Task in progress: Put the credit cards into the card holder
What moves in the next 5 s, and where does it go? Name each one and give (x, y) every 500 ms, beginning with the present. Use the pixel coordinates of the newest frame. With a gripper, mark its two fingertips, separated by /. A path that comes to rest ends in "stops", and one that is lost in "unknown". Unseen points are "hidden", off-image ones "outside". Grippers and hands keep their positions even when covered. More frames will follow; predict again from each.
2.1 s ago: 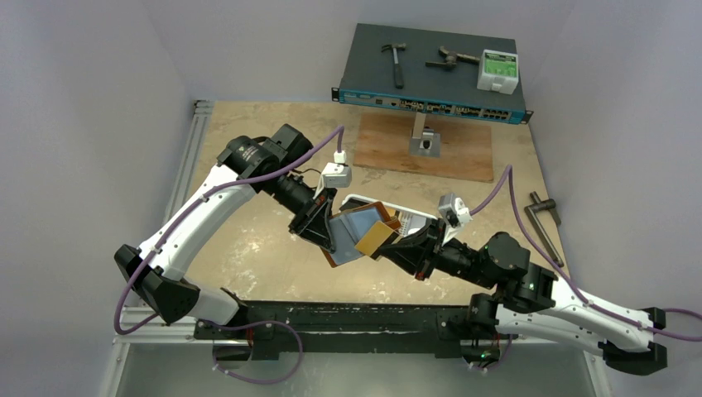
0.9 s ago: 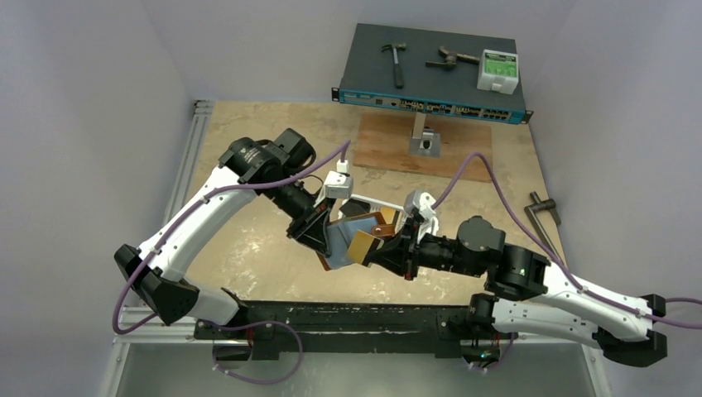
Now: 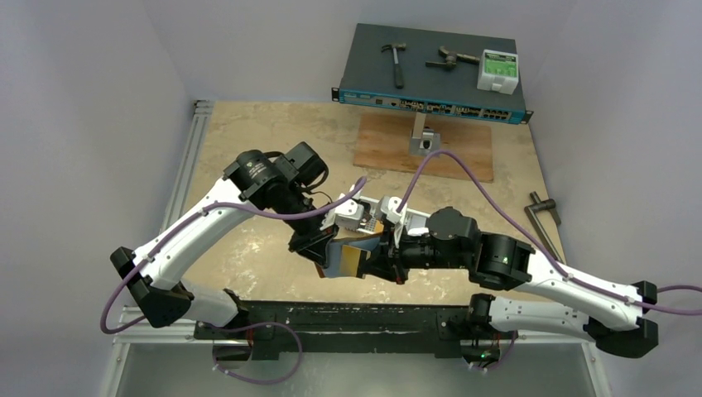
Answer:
brown card holder with blue sleeves: (349, 256) (349, 260) (349, 261) (348, 262) (348, 263) (348, 263) (348, 264) (350, 265) (357, 269) (361, 278) (363, 284)
gold credit card with black stripe: (353, 261) (354, 264) (354, 265) (354, 266) (354, 268) (354, 268) (352, 268) (353, 269) (359, 273) (369, 290) (375, 302)
robot's left gripper: (330, 264)/(329, 266) (329, 266)/(329, 269) (329, 267)/(328, 269) (328, 267)/(327, 269) (327, 268)/(326, 270) (326, 269)/(325, 271) (329, 269)/(328, 272) (330, 274)/(329, 276) (339, 279)/(339, 281) (349, 285)/(351, 291) (344, 260)/(353, 279)
robot's right gripper: (358, 266)/(359, 265) (361, 270)/(361, 268) (360, 270)/(361, 268) (362, 271)/(362, 270) (360, 274)/(360, 272) (361, 274)/(361, 273) (357, 270)/(357, 269) (355, 274)/(356, 272) (362, 287)/(372, 274) (369, 289)/(379, 281) (365, 287)/(375, 281)

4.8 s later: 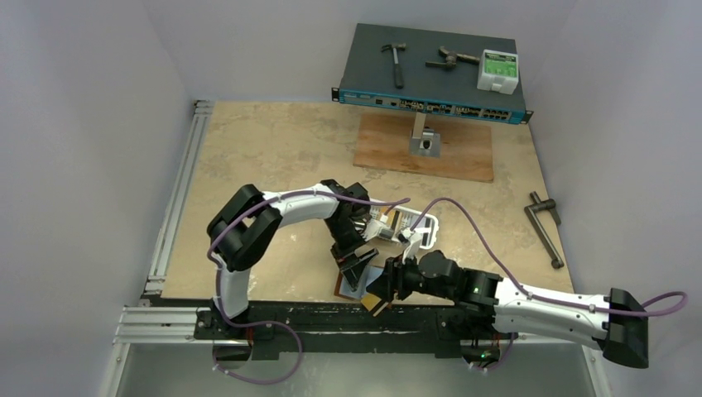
gold credit card with black stripe: (375, 302) (375, 300) (375, 297) (375, 294) (375, 290) (373, 287) (371, 285) (369, 284) (365, 277) (362, 276) (355, 269)
robot's left gripper: (348, 274)/(356, 289) (331, 230)/(342, 251) (341, 234)/(342, 235) (347, 243)/(347, 244) (351, 240)/(352, 242) (348, 238)/(348, 240) (355, 254)/(355, 255) (356, 262)/(356, 264) (359, 262)/(359, 264) (354, 226)/(355, 231) (354, 228)/(343, 242)
robot's right gripper: (367, 288)/(377, 282) (368, 289)/(378, 284) (375, 302)/(383, 302) (376, 308)/(385, 309) (373, 300)/(382, 301) (373, 295)/(380, 297) (375, 297)/(382, 299) (368, 297)/(373, 299) (367, 291)/(367, 291) (375, 293)/(375, 293) (360, 279)/(360, 278)

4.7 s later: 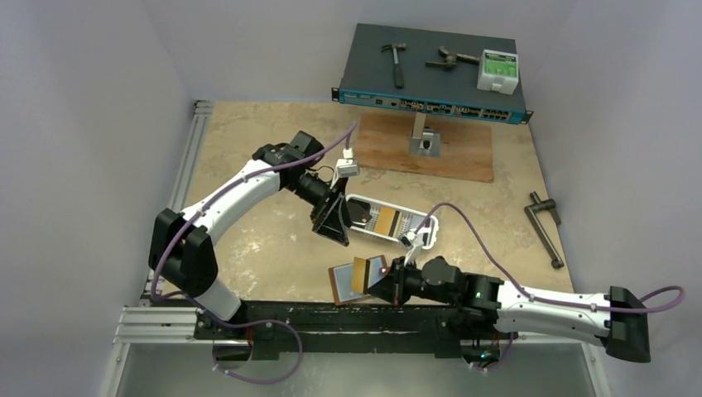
gold credit card with black stripe: (361, 275) (350, 263) (342, 255) (339, 256) (339, 257) (354, 274) (368, 288) (369, 274) (370, 267) (370, 272) (371, 275)
robot's left gripper: (352, 225)/(349, 242) (354, 227)/(340, 243) (343, 243)/(331, 257) (338, 251)/(336, 254) (339, 250)/(338, 251) (340, 247)/(338, 250) (318, 239)/(314, 261) (321, 262)/(302, 294) (347, 269)/(332, 287) (348, 278)/(333, 288) (347, 282)/(334, 288)
robot's right gripper: (368, 290)/(369, 289) (360, 271)/(360, 270) (357, 265)/(358, 264) (353, 264)/(353, 263) (346, 262)/(349, 254) (340, 256)/(341, 255) (369, 290)/(370, 290) (365, 273)/(365, 272) stops

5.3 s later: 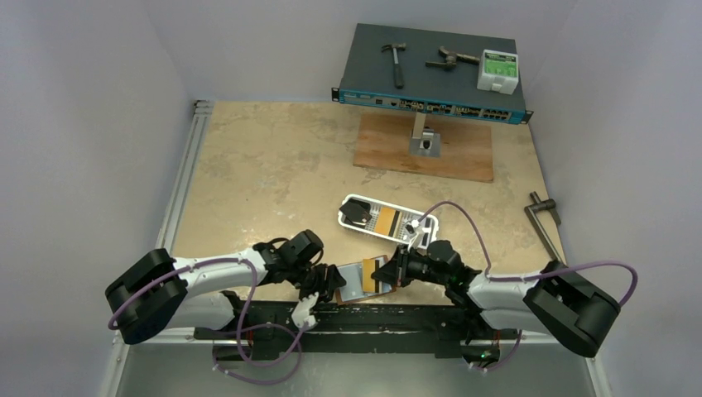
robot's right gripper: (371, 274)/(372, 274) (372, 276)/(372, 275) (370, 275)/(370, 275) (373, 279)/(373, 279) (369, 279)/(370, 279) (367, 281)/(368, 281) (370, 284)/(372, 284) (370, 286)/(372, 286) (367, 286)/(369, 286) (356, 283)/(374, 282) (351, 285)/(378, 280)

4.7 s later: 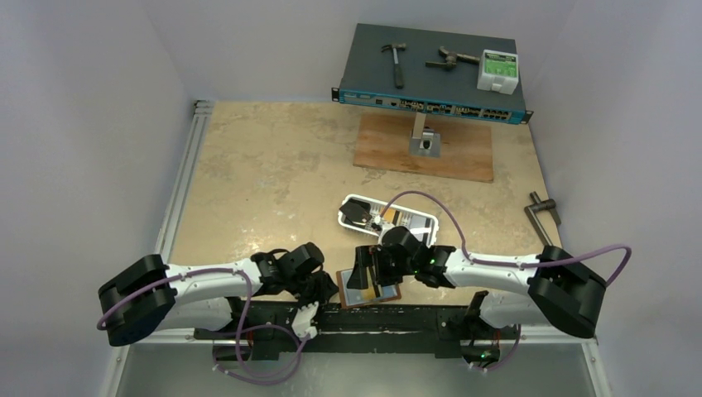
robot's left gripper: (337, 291)/(335, 292) (336, 290)/(334, 291) (347, 282)/(345, 283) (350, 291)/(345, 294) (347, 290)/(344, 292) (347, 289)/(346, 290) (344, 293)/(341, 295) (355, 287)/(352, 289) (352, 291)/(348, 293) stops
robot's right gripper: (348, 285)/(373, 280) (353, 288)/(381, 281) (352, 288)/(380, 282) (351, 290)/(379, 284) (350, 291)/(376, 285) (350, 291)/(377, 286) (351, 293)/(377, 287) (351, 292)/(377, 288) (353, 294)/(379, 289) (361, 297)/(388, 292) (357, 294)/(385, 288)

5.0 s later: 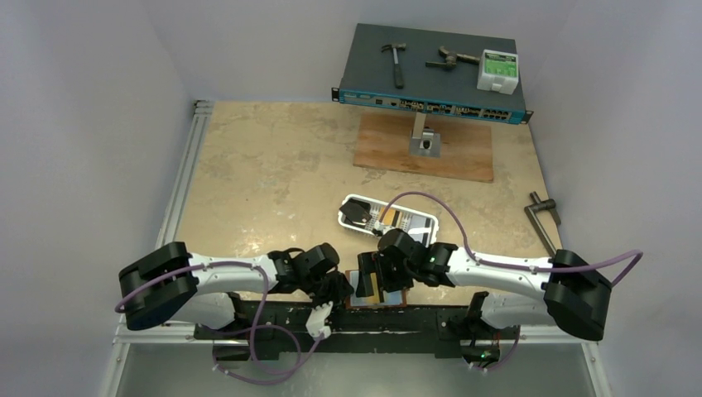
gold credit card with black stripe: (375, 288) (371, 288) (371, 288) (369, 289) (366, 289) (362, 289) (361, 289) stops
robot's right gripper: (357, 294)/(385, 288) (348, 290)/(375, 285) (357, 292)/(383, 288) (355, 294)/(381, 290) (348, 298)/(375, 292) (345, 303)/(371, 295) (343, 305)/(369, 296) (353, 283)/(378, 279) (384, 285)/(416, 284) (387, 276)/(419, 273) (398, 275)/(403, 275)

